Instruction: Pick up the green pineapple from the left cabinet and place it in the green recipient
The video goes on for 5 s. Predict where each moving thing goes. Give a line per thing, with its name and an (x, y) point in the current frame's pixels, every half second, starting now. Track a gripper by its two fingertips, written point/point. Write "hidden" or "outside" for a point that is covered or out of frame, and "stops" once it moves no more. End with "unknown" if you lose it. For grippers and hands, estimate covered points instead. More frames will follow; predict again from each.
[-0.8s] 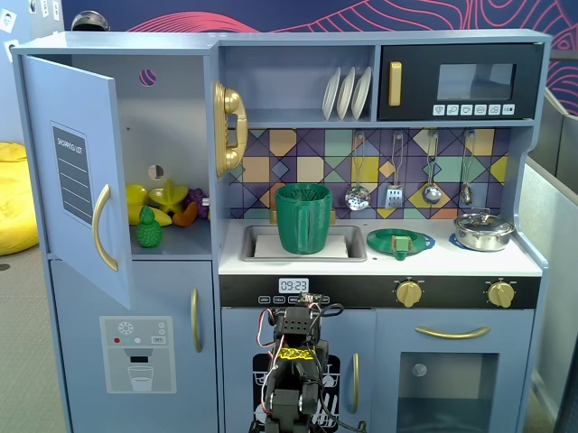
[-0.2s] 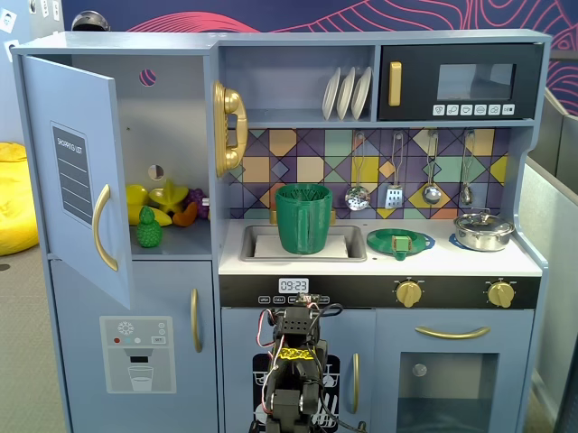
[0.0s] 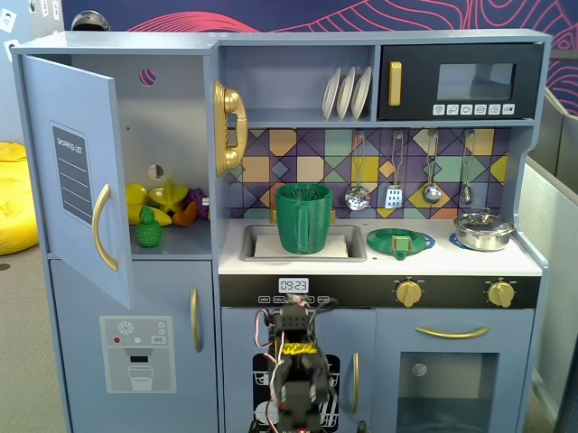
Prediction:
green toy pineapple: (148, 228) (148, 228) (148, 228) (148, 228) (148, 228) (145, 226) (151, 226) (162, 223) (206, 208) (279, 180) (303, 161)
gripper: (298, 382)/(298, 381) (203, 265)/(203, 265) (181, 237)/(178, 212) (175, 225)/(173, 200) (165, 223)/(162, 199) (152, 217)/(149, 194) (154, 218)/(153, 210) (158, 213)/(155, 207) (211, 199)/(209, 194) (292, 161)/(290, 155) (313, 156)/(311, 150)

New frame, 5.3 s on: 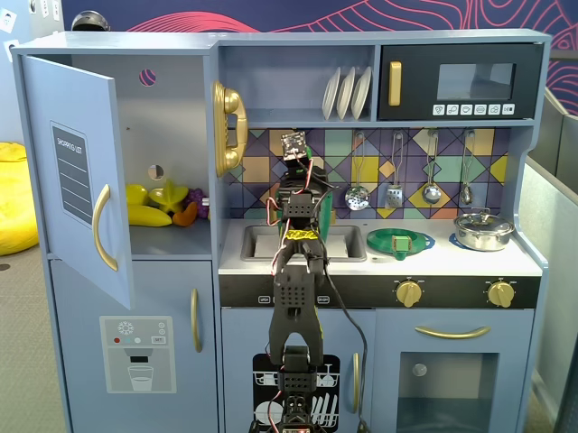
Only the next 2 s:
gripper: (311, 157)/(310, 150) (311, 159)/(308, 133) (314, 202)/(308, 173) (317, 305)/(317, 282) (312, 373)/(312, 372)

